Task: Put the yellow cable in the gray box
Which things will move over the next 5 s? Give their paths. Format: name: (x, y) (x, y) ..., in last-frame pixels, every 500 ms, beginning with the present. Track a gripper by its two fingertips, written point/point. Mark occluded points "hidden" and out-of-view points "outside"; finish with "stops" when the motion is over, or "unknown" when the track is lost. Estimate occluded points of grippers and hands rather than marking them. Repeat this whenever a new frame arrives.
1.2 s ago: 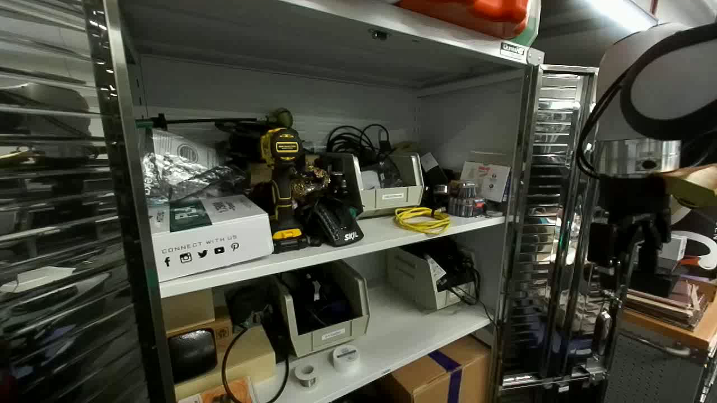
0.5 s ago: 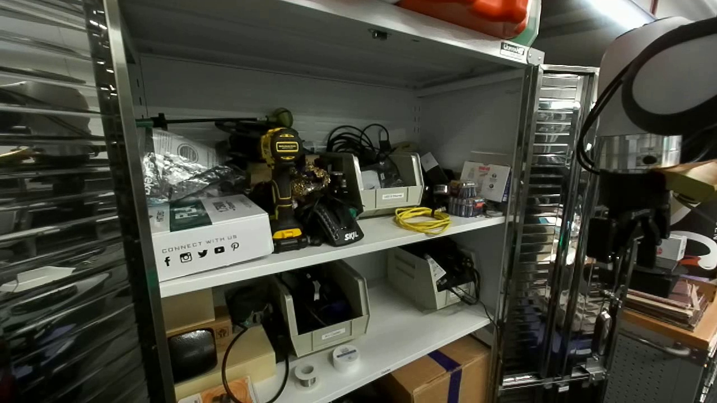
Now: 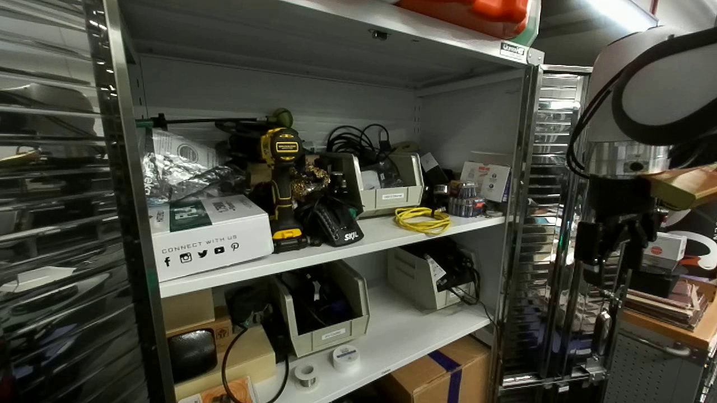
coiled yellow cable: (421, 219) (421, 219) (421, 219) (420, 219) (418, 219) (413, 220) (416, 224) (420, 196) (409, 170) (391, 164) (372, 166)
gripper: (631, 270)/(596, 285) (534, 243)/(497, 253) (481, 215)/(442, 215) (470, 213)/(434, 209) (451, 228)/(418, 224) (440, 227)/(427, 225) (442, 230)/(438, 229) (449, 202)/(445, 201) (437, 167)/(433, 166) (406, 154)/(402, 153) (394, 163)/(390, 163)

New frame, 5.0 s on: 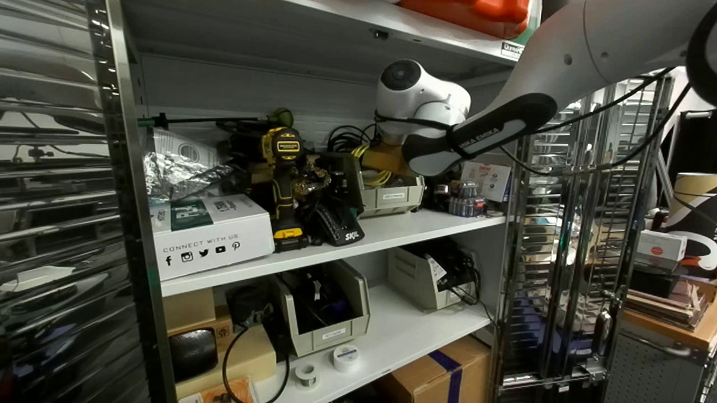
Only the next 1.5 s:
gripper: (394, 163)/(390, 163) (399, 174)/(379, 169) (426, 183)/(393, 179) (457, 220)/(417, 218)

